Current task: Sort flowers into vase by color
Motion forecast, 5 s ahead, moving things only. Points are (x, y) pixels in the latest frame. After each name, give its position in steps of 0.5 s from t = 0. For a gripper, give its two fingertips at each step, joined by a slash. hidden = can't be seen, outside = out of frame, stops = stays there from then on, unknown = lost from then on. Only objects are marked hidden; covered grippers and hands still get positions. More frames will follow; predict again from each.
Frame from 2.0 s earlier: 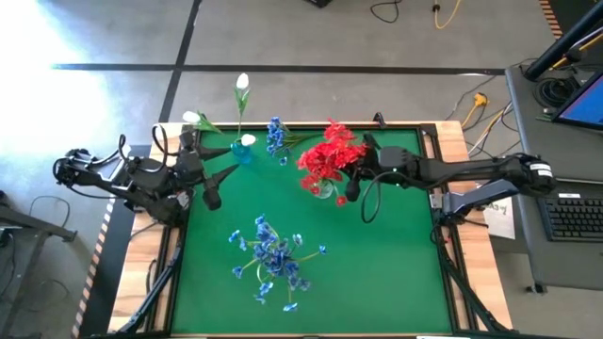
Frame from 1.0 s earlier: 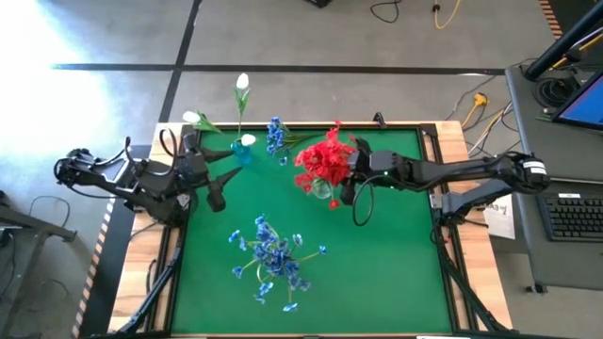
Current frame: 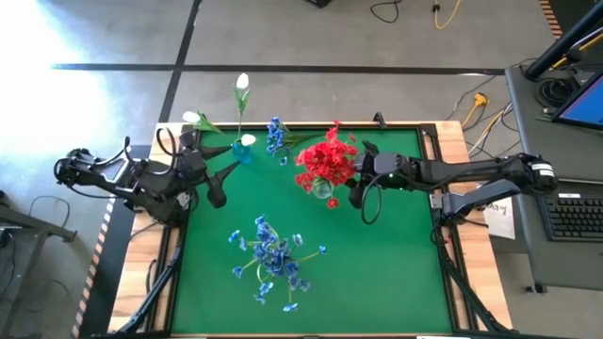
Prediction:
robot's right gripper: (336, 177)/(340, 168) (354, 173)/(361, 165) (360, 150)/(368, 144) (350, 133)/(356, 130) (336, 130)/(341, 127) (330, 131)/(334, 125) (330, 139)/(331, 132) (326, 137)/(327, 129) stops

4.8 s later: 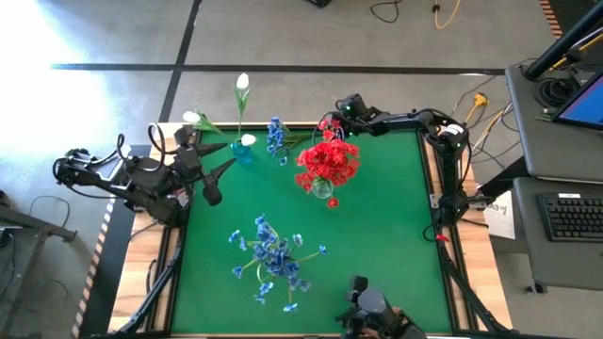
blue flower bunch: (288, 139) (288, 139) (291, 141) (293, 143) (309, 144) (329, 144) (342, 148) (345, 148) (344, 147) (345, 143) (349, 115)
robot's right gripper: (323, 137)/(325, 129) (322, 140)/(325, 129) (325, 143)/(326, 134) (336, 147)/(336, 145) (351, 155)/(351, 155) (374, 166)/(374, 166) (380, 170)/(382, 167) (354, 156)/(360, 148) (352, 164)/(357, 155) (355, 157)/(355, 156) (360, 136)/(361, 135)

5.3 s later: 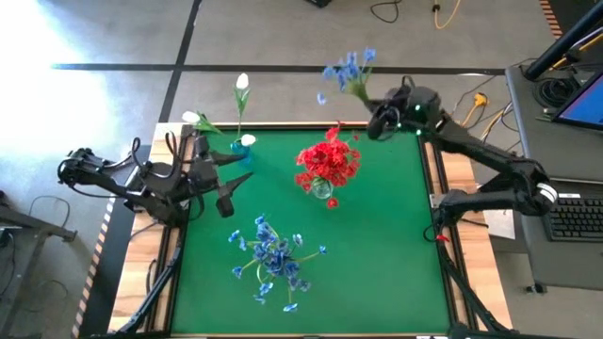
blue flower bunch: (353, 80) (348, 43) (316, 98) (284, 153) (278, 153) (276, 159) (276, 169) (281, 176) stops
robot's left gripper: (247, 157)/(253, 171) (261, 172)/(264, 188) (269, 178)/(270, 194) (283, 185)/(284, 202) (297, 191)/(298, 209) (303, 192)/(304, 200) (296, 197)/(296, 197) (290, 196)/(290, 196) (292, 193)/(292, 193) stops
robot's right gripper: (365, 104)/(366, 103) (361, 76)/(362, 75) (340, 122)/(340, 121) (304, 172)/(304, 170) (289, 175)/(289, 173) (289, 180)/(288, 178) (286, 188)/(284, 179) (288, 194)/(287, 178) (287, 191)/(286, 180) (287, 192)/(286, 177) (286, 185)/(286, 185)

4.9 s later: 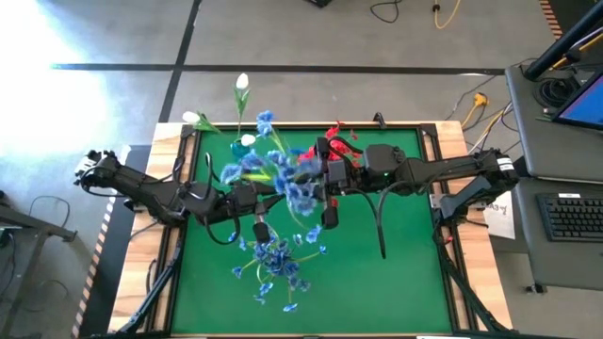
blue flower bunch: (283, 175) (297, 177) (331, 199) (346, 239) (339, 278) (336, 300) (336, 298) (323, 290) (310, 282) (298, 275) (288, 252)
robot's left gripper: (292, 190)/(292, 190) (286, 186)/(288, 197) (264, 198)/(266, 220) (245, 224)/(246, 245) (228, 251)/(226, 274) (218, 290)/(213, 311) (232, 309)/(228, 329) (249, 308)/(248, 323) (264, 284)/(265, 292) (259, 263)/(260, 269) (262, 255)/(264, 260)
robot's right gripper: (287, 185)/(286, 184) (294, 179)/(294, 179) (323, 204)/(322, 204) (344, 238)/(343, 238) (348, 280)/(348, 280) (338, 304)/(338, 303) (333, 296)/(332, 296) (312, 294)/(312, 293) (300, 274)/(300, 274) (295, 272)/(295, 272) (290, 258)/(290, 257)

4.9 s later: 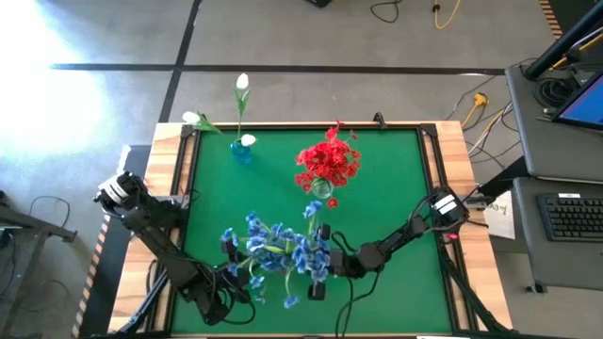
blue flower bunch: (287, 251) (288, 253) (286, 250) (283, 246) (281, 243) (283, 245) (282, 247) (277, 249) (272, 251) stops
robot's right gripper: (290, 257)/(290, 257) (291, 256)/(291, 256) (290, 251)/(290, 250) (288, 247)/(288, 247) (285, 249)/(285, 249) (284, 252)/(284, 252) (286, 256)/(288, 248) (288, 258)/(291, 245) (281, 263)/(283, 250) stops

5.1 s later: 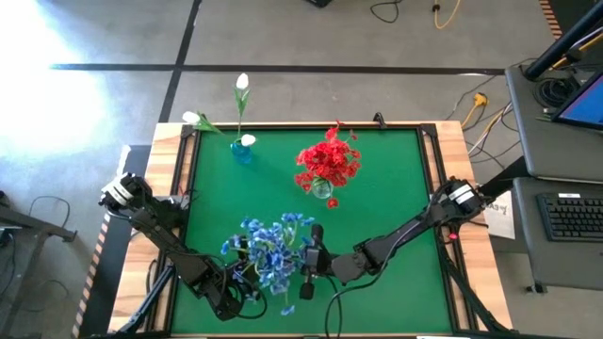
robot's left gripper: (271, 255)/(272, 260) (271, 255)/(272, 260) (271, 255)/(272, 260) (270, 257)/(271, 262) (263, 262)/(264, 267) (248, 275)/(248, 280) (226, 292)/(226, 298) (203, 333)/(202, 334) (205, 317)/(205, 317) (206, 295)/(206, 295) (214, 275)/(214, 275)
robot's right gripper: (282, 255)/(282, 255) (283, 257)/(283, 257) (284, 258)/(284, 258) (284, 256)/(284, 256) (285, 259)/(287, 251) (292, 260)/(294, 246) (307, 255)/(309, 240) (336, 250)/(336, 234) (358, 240)/(357, 224) (369, 233)/(367, 217) (377, 222)/(376, 207)

